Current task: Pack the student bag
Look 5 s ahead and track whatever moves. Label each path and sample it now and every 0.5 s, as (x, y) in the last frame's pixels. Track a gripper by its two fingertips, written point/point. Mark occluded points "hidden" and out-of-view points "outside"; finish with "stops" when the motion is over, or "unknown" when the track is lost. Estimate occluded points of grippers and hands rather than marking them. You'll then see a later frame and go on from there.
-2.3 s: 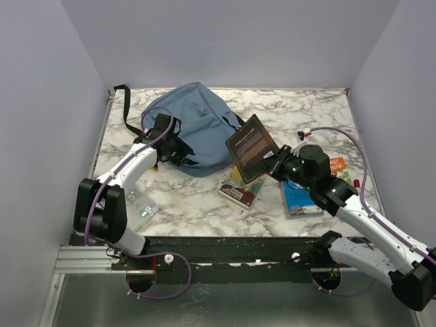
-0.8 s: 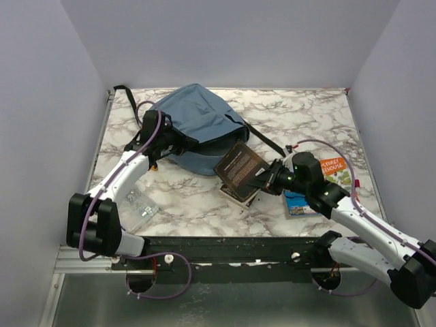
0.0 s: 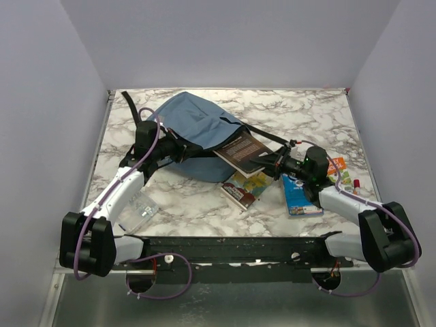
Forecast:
blue backpack: (196, 136) (194, 140) (192, 140) (191, 140) (191, 139) (191, 140) (190, 140) (188, 142) (193, 148) stops
dark brown book: (244, 154) (244, 160) (245, 164) (244, 166) (240, 167) (231, 162) (217, 155) (211, 154) (214, 160) stops
yellow paperback with teal back cover: (246, 187) (246, 187) (246, 187) (246, 187) (246, 187) (246, 187) (246, 187) (246, 187) (253, 195) stops
robot's left gripper: (202, 147)/(202, 147) (211, 143)/(222, 142) (230, 136)/(248, 143) (227, 140)/(237, 146) (227, 134)/(227, 134) (217, 129)/(217, 129) (223, 128)/(223, 128) (222, 132)/(222, 132) (224, 133)/(224, 133) (228, 137)/(228, 137) (233, 141)/(233, 141)
robot's right gripper: (251, 161)/(250, 162) (248, 167)/(248, 168) (247, 169)/(248, 170) (248, 171)/(248, 171) (246, 173)/(246, 174) (237, 167)/(237, 168) (213, 152)/(213, 152) (206, 149)/(210, 157) (216, 158)/(219, 164) (224, 160)/(227, 166) (221, 163)/(221, 164)

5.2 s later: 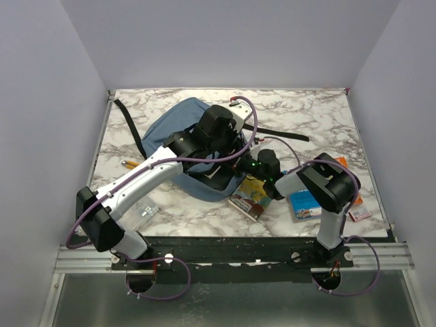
blue backpack: (194, 149) (185, 142) (189, 149) (191, 151) (189, 146) (187, 140) (195, 146) stops
robot's left gripper: (232, 140)/(232, 140) (223, 137)/(223, 137) (222, 134)/(222, 134) (224, 134)/(224, 134) (238, 125)/(238, 125) (234, 139)/(234, 139) (238, 135)/(238, 135) (231, 124)/(231, 124) (231, 125)/(231, 125) (238, 140)/(238, 140) (228, 157)/(242, 166)
robot's right gripper: (215, 160)/(215, 161) (202, 149)/(203, 149) (204, 151)/(207, 155) (213, 156)/(213, 156) (207, 157)/(207, 158) (202, 150)/(202, 150) (202, 147)/(212, 154) (212, 144)/(227, 152) (231, 148)/(243, 151) (260, 160)/(282, 164) (263, 194)/(282, 200)

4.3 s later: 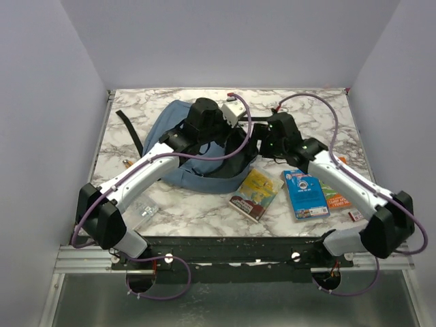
blue backpack: (198, 149) (196, 148) (195, 147) (194, 147) (192, 145) (188, 143) (185, 142) stops
yellow paperback with teal back cover: (256, 196) (256, 196) (256, 196) (254, 196) (251, 194) (248, 193) (245, 192) (243, 190) (239, 191) (235, 193) (240, 193)
robot's left gripper: (235, 131)/(235, 131) (232, 150)/(239, 155) (240, 196)/(252, 211) (245, 194)/(251, 198) (239, 197)/(240, 197) (242, 197)/(242, 197) (233, 190)/(247, 199) (241, 202)/(258, 216) (239, 201)/(257, 215) (233, 196)/(244, 203) (233, 195)/(236, 197)
robot's right gripper: (248, 148)/(267, 151) (265, 185)/(286, 191) (263, 192)/(280, 202) (264, 189)/(278, 201) (261, 185)/(272, 197) (251, 189)/(257, 199) (255, 167)/(271, 176) (254, 166)/(269, 171) (255, 174)/(262, 177) (253, 171)/(257, 175) (258, 160)/(271, 166)

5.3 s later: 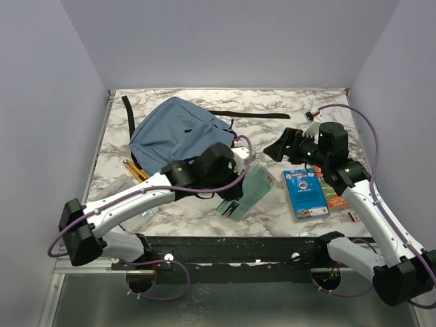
yellow paperback with teal back cover: (247, 193) (235, 207) (236, 215) (234, 217) (230, 214) (224, 209) (221, 206) (218, 203) (216, 201) (213, 202) (217, 213)
robot's left gripper: (239, 191)/(242, 194) (226, 204)/(227, 206) (228, 210)/(228, 213) (228, 213)/(228, 215) (224, 203)/(225, 205) (214, 191)/(223, 201) (213, 187)/(216, 190) (216, 195)/(223, 200) (219, 201)/(222, 203) (219, 200)/(221, 203) (225, 217)/(226, 220)
robot's right gripper: (265, 150)/(282, 151) (252, 174)/(254, 166) (249, 174)/(249, 164) (238, 198)/(235, 187) (235, 200)/(235, 198) (227, 197)/(227, 196) (222, 177)/(234, 173) (264, 158)/(285, 162) (261, 165)/(282, 168) (240, 189)/(246, 177) (238, 209)/(236, 199)

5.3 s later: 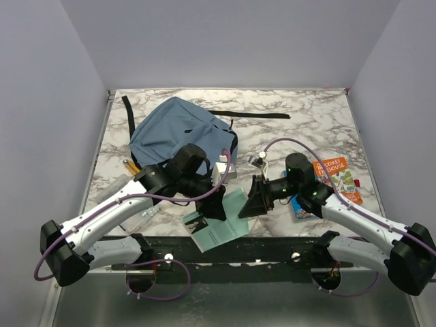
blue backpack: (183, 142) (183, 142) (184, 144) (184, 144) (184, 144) (183, 146) (184, 148) (186, 150) (187, 151) stops
yellow paperback with teal back cover: (219, 220) (234, 191) (276, 173) (269, 182) (265, 182) (242, 172) (227, 162) (217, 159) (211, 165) (212, 169) (208, 168)
robot's left gripper: (225, 215)/(226, 218) (206, 167)/(221, 178) (212, 151)/(230, 156) (214, 152)/(230, 158) (217, 152)/(217, 152) (207, 142)/(207, 142) (211, 141)/(211, 141) (216, 143)/(216, 143) (217, 144)/(217, 144) stops
robot's right gripper: (239, 215)/(238, 213) (245, 192)/(248, 191) (281, 176)/(285, 177) (276, 184)/(280, 185) (273, 184)/(277, 185) (251, 174)/(254, 175) (237, 162)/(238, 165) (220, 157)/(221, 160) (204, 162)/(213, 171) (212, 172)/(214, 173) (202, 156)/(208, 164)

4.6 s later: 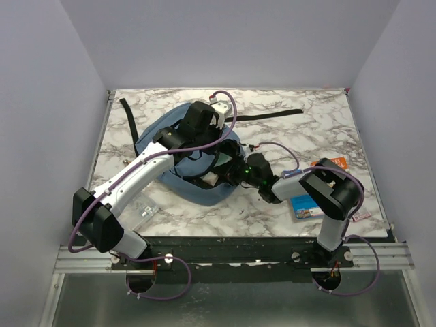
blue backpack: (189, 154) (189, 154) (189, 154) (190, 154) (190, 154) (186, 149) (201, 158) (209, 163) stops
robot's left gripper: (219, 146)/(219, 146) (219, 145)/(219, 145) (219, 144)/(219, 144) (218, 144)/(218, 144) (219, 145)/(219, 145) (219, 145)/(219, 145) (219, 144)/(219, 144) (223, 147)/(223, 147) (239, 170)/(239, 170) (226, 167)/(227, 167) (222, 154)/(236, 155)
robot's right gripper: (213, 169)/(214, 171) (200, 159)/(208, 169) (207, 173)/(219, 180) (201, 169)/(215, 177) (213, 172)/(219, 174) (201, 157)/(207, 160) (224, 165)/(238, 169) (267, 158)/(286, 168) (317, 166)/(330, 185) (323, 179)/(331, 202) (317, 177)/(326, 198)

